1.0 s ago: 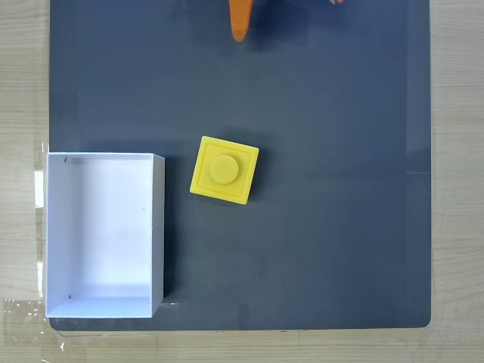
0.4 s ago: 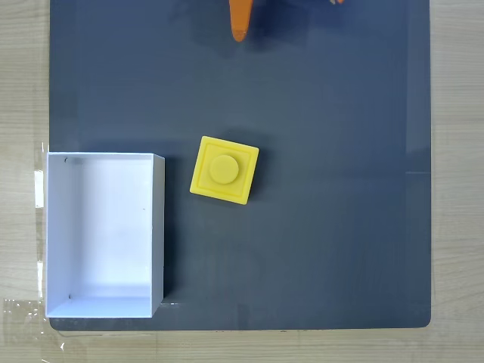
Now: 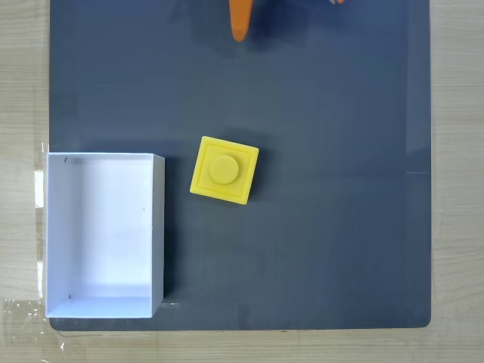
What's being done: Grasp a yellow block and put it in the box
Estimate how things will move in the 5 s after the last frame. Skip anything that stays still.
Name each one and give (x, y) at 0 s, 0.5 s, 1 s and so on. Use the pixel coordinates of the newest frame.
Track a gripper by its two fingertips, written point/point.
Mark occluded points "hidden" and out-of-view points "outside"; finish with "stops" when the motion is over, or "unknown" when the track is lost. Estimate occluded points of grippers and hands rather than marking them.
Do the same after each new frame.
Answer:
yellow block: (225, 170) (225, 170) (225, 170) (225, 170) (225, 170) (233, 179) (255, 202) (258, 224) (183, 241) (109, 258) (99, 268)
gripper: (244, 39)/(245, 42) (262, 71)/(263, 73) (286, 96)/(288, 100) (225, 131)/(223, 145) (229, 113)/(216, 190) (241, 149)/(234, 218) (242, 156)/(238, 189) (276, 230)/(279, 272) (90, 262)/(64, 303) (106, 252)/(90, 285) (120, 244)/(108, 284)

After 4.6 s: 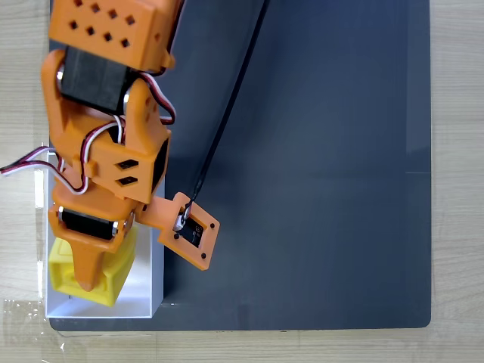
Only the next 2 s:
yellow block: (94, 262) (101, 270) (108, 279) (110, 282) (110, 282)
gripper: (111, 248)/(96, 280) (120, 243)/(104, 296) (115, 246)/(93, 316) (149, 187)/(147, 190) (262, 51)/(262, 51)

